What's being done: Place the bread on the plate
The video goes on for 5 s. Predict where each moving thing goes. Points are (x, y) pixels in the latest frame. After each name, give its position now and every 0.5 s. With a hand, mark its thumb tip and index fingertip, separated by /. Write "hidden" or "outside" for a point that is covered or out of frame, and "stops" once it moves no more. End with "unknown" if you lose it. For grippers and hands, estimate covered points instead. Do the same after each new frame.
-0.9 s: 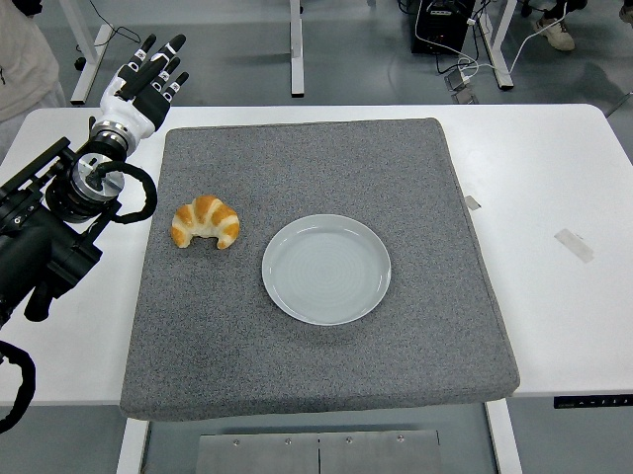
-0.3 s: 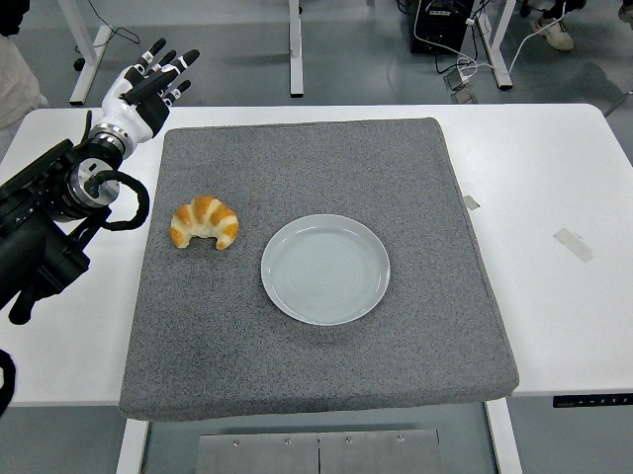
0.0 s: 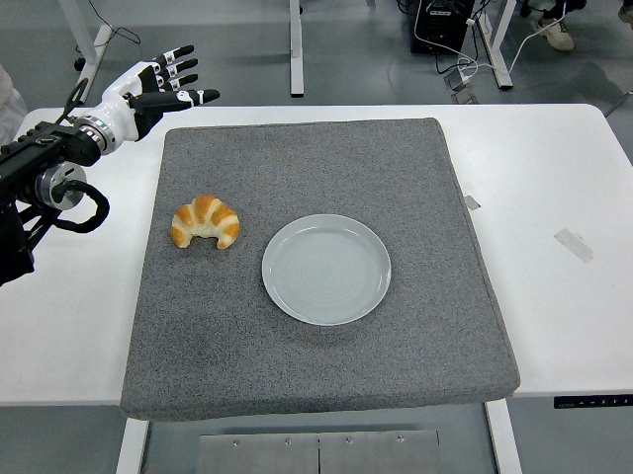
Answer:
croissant: (205, 220) (205, 220) (205, 220) (205, 220) (204, 222) (202, 224) (207, 215) (216, 145) (243, 128) (305, 154) (320, 176)
white and black robot hand: (218, 94)/(192, 48) (211, 162)/(223, 91) (196, 230)/(240, 167) (200, 239)/(245, 180) (204, 240)/(243, 198) (208, 237)/(234, 215) (212, 224)/(237, 206) (221, 154)/(247, 132) (249, 138)/(277, 117) (311, 164)/(342, 146) (326, 188)/(358, 171)

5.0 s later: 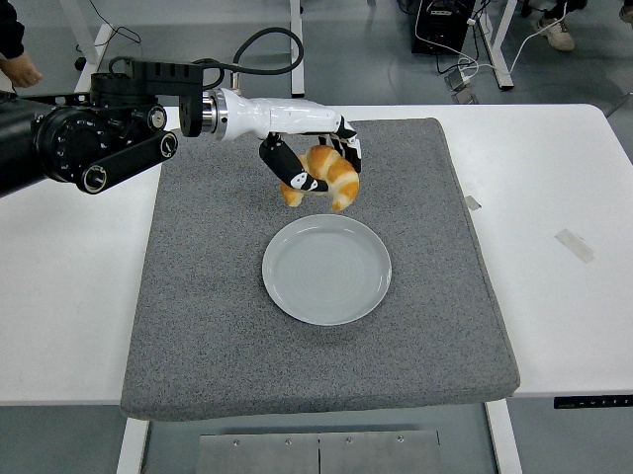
croissant: (320, 176) (320, 209) (314, 238) (301, 262) (316, 263) (324, 257) (328, 251) stops
white and black robot hand: (326, 188)/(358, 171) (325, 219)/(359, 207) (320, 249)/(352, 238) (305, 272)/(338, 263) (320, 273)/(352, 264) (328, 268)/(362, 257) (328, 263)/(374, 241) (332, 254)/(400, 197) (350, 166)/(394, 79) (271, 90)/(255, 12) (226, 122)/(195, 73)

